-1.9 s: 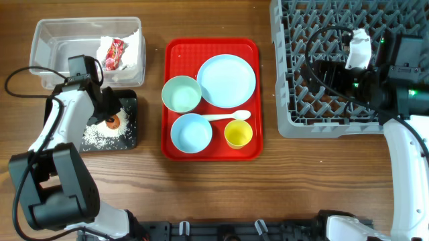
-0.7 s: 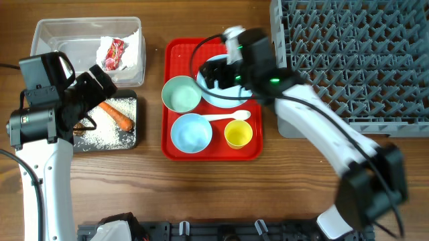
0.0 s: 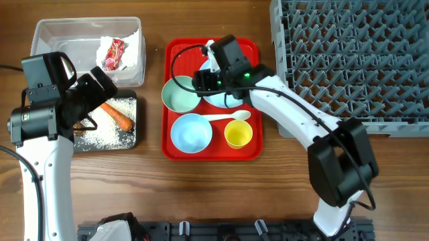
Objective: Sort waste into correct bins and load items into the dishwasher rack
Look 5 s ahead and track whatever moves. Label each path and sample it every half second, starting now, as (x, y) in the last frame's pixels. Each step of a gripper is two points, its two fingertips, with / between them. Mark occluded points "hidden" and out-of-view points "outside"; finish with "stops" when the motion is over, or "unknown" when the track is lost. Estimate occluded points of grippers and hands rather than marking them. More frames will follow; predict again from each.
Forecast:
pale green bowl: (182, 94) (182, 94) (180, 94) (180, 94) hidden hidden (322, 7) (323, 10) (310, 24) (299, 35) (296, 35)
robot's right gripper: (191, 83)/(212, 79) (196, 94)/(207, 95) (198, 95)/(198, 95) (196, 90)/(197, 90) (269, 28)/(270, 28) outside outside outside (311, 11)/(317, 8) (289, 19)/(313, 3) outside

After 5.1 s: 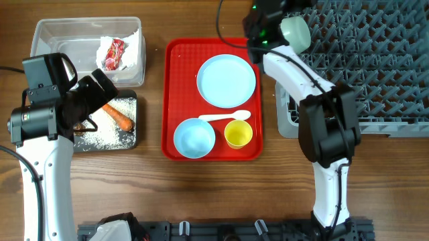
light blue bowl: (194, 138) (194, 138) (194, 138) (195, 138) (193, 129) (185, 107) hidden hidden hidden (332, 51) (332, 55)
robot's right gripper: outside (209, 35)/(233, 16) (190, 100)/(217, 85) (204, 133)/(221, 113) (211, 127)/(213, 124) (201, 101)/(201, 101) (290, 30)/(290, 30) (355, 49)/(355, 49) (347, 57)/(347, 57) (338, 48)/(338, 47) (336, 49)/(337, 49)

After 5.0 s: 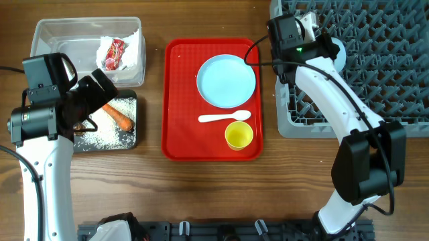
light blue bowl: (332, 55) (323, 60) (304, 76) stops
light blue plate: (226, 81) (226, 81) (226, 81) (226, 81) (226, 81) (226, 81) (225, 81) (215, 95) (216, 88) (270, 45) (312, 20)
white plastic spoon: (225, 116) (225, 116) (225, 116) (225, 116) (225, 116) (225, 116) (225, 116) (227, 130) (229, 135) stops
robot's right gripper: (336, 49)/(337, 49) (320, 57)/(323, 55) (294, 62)/(317, 44) (283, 34)/(307, 19) (223, 84)/(248, 64) (235, 84)/(260, 79) (237, 100)/(252, 98) (243, 91)/(244, 91) (244, 85)/(244, 85) (276, 30)/(276, 30) (408, 18)/(409, 19)

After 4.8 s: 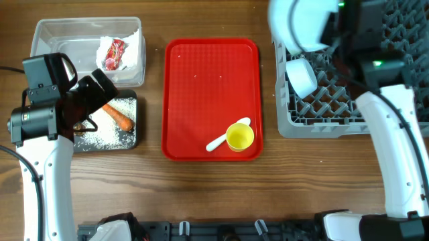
light blue plate: (303, 19) (326, 21) (348, 24) (360, 29) (356, 34) stops
yellow cup: (240, 137) (240, 137) (240, 137) (240, 137) (240, 137) (240, 137) (240, 137) (240, 137) (240, 137) (236, 136) (228, 106)
robot's left gripper: (81, 105)/(111, 83) (81, 105)/(111, 83) (81, 105)/(111, 83) (81, 105)/(111, 83) (81, 105)/(111, 83) (81, 105)/(111, 83) (84, 96)/(113, 74) (187, 92)/(216, 90) (214, 120)/(242, 129) (225, 132)/(226, 133) (220, 113)/(220, 114)
robot's right gripper: (360, 19)/(360, 19) (416, 8)/(417, 8) (393, 15)/(393, 15) (361, 19)/(397, 12) (348, 16)/(389, 11) (256, 68)/(289, 57) (299, 62)/(335, 64) (310, 60)/(347, 63) (310, 62)/(347, 65) (310, 63)/(347, 66) (307, 62)/(343, 65)

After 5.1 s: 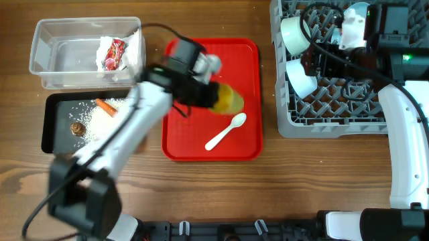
yellow cup: (227, 99) (214, 70) (207, 60) (205, 55) (205, 53) (225, 41) (272, 35) (316, 47) (343, 80) (347, 97) (335, 102)
robot's left gripper: (218, 100)/(218, 100) (208, 65)/(208, 65) (206, 60)/(206, 60) (207, 54)/(207, 54) (207, 54)/(207, 55) (207, 54)/(206, 56) (207, 55)/(207, 57) (203, 55)/(209, 54) (179, 71)/(200, 62) (161, 78)/(189, 68) (156, 79)/(184, 70)
robot's right gripper: (300, 59)/(335, 61) (247, 51)/(260, 34) (210, 72)/(214, 50) (208, 71)/(211, 51) (208, 67)/(210, 49) (220, 60)/(222, 42) (275, 36)/(282, 28) (321, 57)/(336, 60) (344, 89)/(367, 96) (340, 96)/(363, 103) (330, 99)/(352, 106)

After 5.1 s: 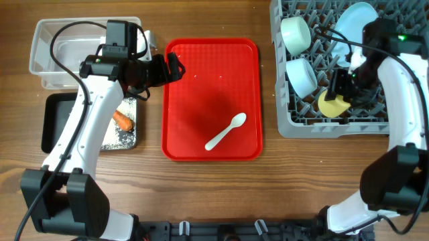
yellow cup: (333, 103) (329, 100) (324, 99) stops
white plastic spoon: (226, 131) (226, 131) (226, 131) (226, 131) (226, 131) (222, 127) (215, 120) stops
robot's left gripper: (156, 79)/(184, 70) (155, 81)/(184, 71) (154, 81)/(183, 71) (116, 86)/(144, 68) (108, 94)/(135, 74) stops
robot's right gripper: (327, 99)/(348, 105) (318, 94)/(349, 102) (310, 81)/(337, 87) (225, 100)/(247, 92) (223, 122)/(241, 117) (227, 131)/(242, 127) (225, 113)/(240, 109) (206, 109)/(225, 108) (207, 112)/(225, 114) (212, 114)/(224, 116) (234, 104)/(246, 104)

